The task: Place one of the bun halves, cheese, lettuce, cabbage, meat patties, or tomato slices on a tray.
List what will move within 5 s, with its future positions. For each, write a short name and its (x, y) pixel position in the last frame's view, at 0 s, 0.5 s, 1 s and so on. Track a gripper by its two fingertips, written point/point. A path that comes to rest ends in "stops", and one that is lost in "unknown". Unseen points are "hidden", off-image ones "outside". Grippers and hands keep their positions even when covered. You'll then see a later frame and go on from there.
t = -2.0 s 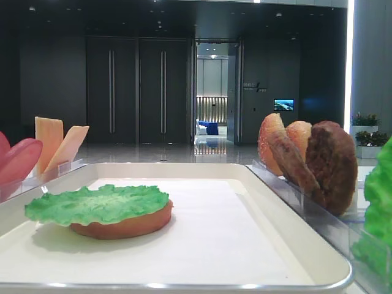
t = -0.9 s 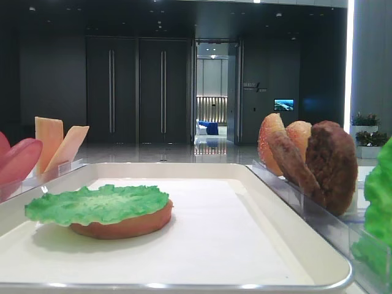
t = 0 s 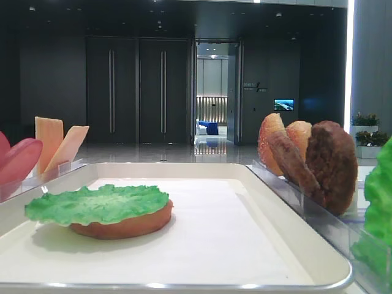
red tomato slice: (15, 168) (15, 168) (15, 168) (15, 168) (15, 168) (15, 168) (14, 165) (14, 155) (82, 132) (120, 137) (126, 148)
black robot gripper: outside outside outside (23, 71)/(0, 69) (40, 89)/(0, 86) (48, 134)/(0, 131) (43, 154)/(1, 150) (25, 142)/(10, 136) (88, 113)/(72, 109) (123, 115)/(106, 112) (127, 125)/(111, 122)

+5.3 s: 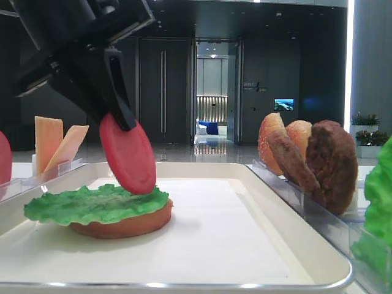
red tomato slice: (128, 153) (133, 151) (134, 155) (130, 163) (125, 166) (112, 170) (96, 186) (89, 198) stops
black robot gripper: (129, 130)/(112, 127) (133, 128)/(117, 125) (134, 132)/(118, 130) (130, 141)/(113, 138) (123, 145)/(105, 142) (107, 153)/(86, 150) (99, 140)/(66, 145) (102, 85)/(61, 98) (48, 61)/(5, 66) outside outside

